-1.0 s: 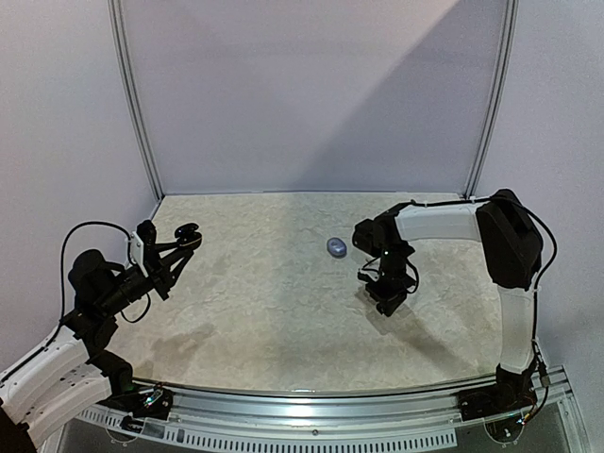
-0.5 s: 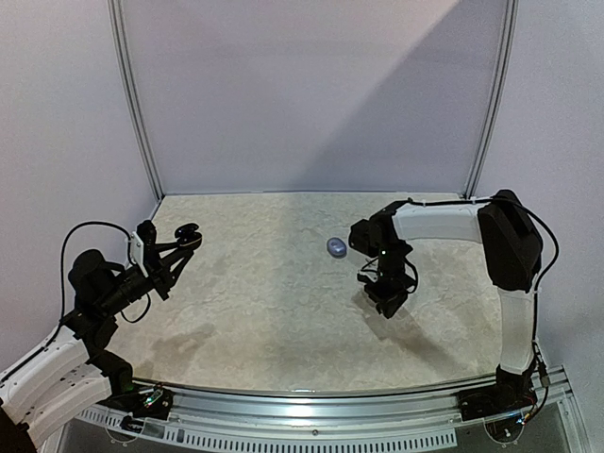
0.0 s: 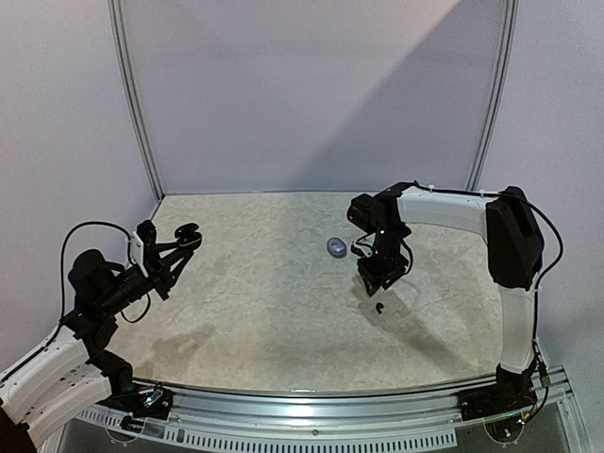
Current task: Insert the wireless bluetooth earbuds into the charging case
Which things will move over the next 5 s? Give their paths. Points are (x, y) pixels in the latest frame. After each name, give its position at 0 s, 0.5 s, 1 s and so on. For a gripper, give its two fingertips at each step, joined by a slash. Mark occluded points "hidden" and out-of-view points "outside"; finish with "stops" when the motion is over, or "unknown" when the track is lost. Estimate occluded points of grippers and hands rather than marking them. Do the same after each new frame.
black earbud: (379, 308) (379, 308) (379, 310) (325, 270) (223, 215) (175, 215) (171, 229) stops
robot's right gripper: (370, 294)/(384, 287) (373, 304)/(384, 299) (377, 306)/(382, 304) (332, 250)/(337, 248) (201, 195)/(205, 190) (173, 214)/(176, 209) (170, 222)/(173, 217) (173, 223)/(177, 218) (174, 228)/(177, 222) stops

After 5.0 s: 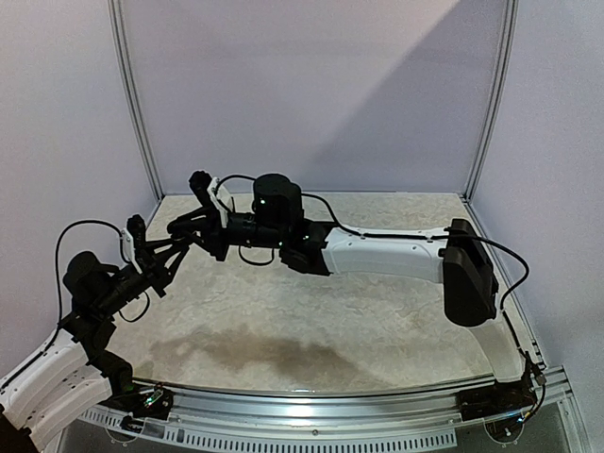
black charging case: (183, 234) (184, 234) (184, 234) (184, 235) (184, 235) (196, 250) (202, 266) (200, 261) (203, 258) (232, 262) (246, 268)
robot's left gripper: (182, 240)/(187, 246) (182, 241)/(187, 247) (182, 242)/(188, 247) (182, 242)/(188, 247) (182, 242)/(187, 247) (194, 259)/(198, 267) (201, 275)/(204, 284) (196, 263)/(200, 271) (195, 260)/(200, 267) (221, 260)/(225, 260) (241, 279)/(258, 272)
robot's right gripper: (176, 229)/(178, 223) (175, 231)/(178, 225) (175, 234)/(179, 225) (172, 239)/(179, 224) (171, 245)/(178, 225) (169, 207)/(179, 185) (184, 260)/(191, 242) (213, 276)/(217, 255) (277, 227)/(302, 214) (329, 229)/(359, 226) (349, 227)/(378, 224)

